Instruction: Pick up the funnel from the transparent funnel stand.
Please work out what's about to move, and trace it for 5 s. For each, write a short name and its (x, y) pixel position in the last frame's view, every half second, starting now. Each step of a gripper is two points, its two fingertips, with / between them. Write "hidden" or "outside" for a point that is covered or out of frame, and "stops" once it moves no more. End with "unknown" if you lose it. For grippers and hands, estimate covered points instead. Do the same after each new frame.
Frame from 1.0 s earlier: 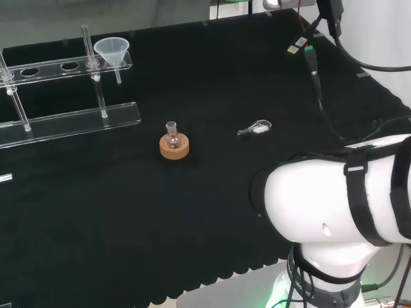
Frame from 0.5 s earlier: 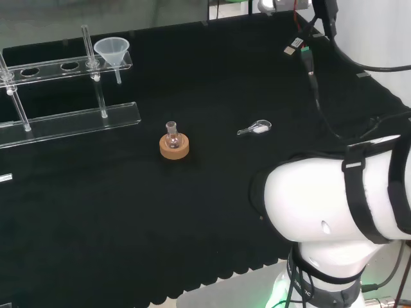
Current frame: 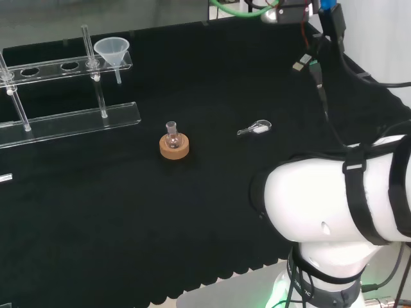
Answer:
robot gripper: outside outside outside outside (82, 38)/(125, 31) (93, 46)/(136, 39) (98, 52)/(140, 45) (96, 56)/(137, 49) (92, 59)/(134, 51) (89, 59)/(129, 50) (94, 57)/(126, 49)

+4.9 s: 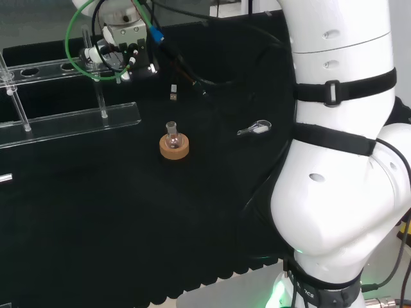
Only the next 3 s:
translucent plastic funnel: (113, 55) (117, 54) (119, 49) (121, 28) hidden (146, 1) (163, 3)
robot gripper: (93, 57)/(126, 49) (98, 56)/(128, 49) (101, 51)/(130, 44) (104, 28)/(134, 22) outside outside outside

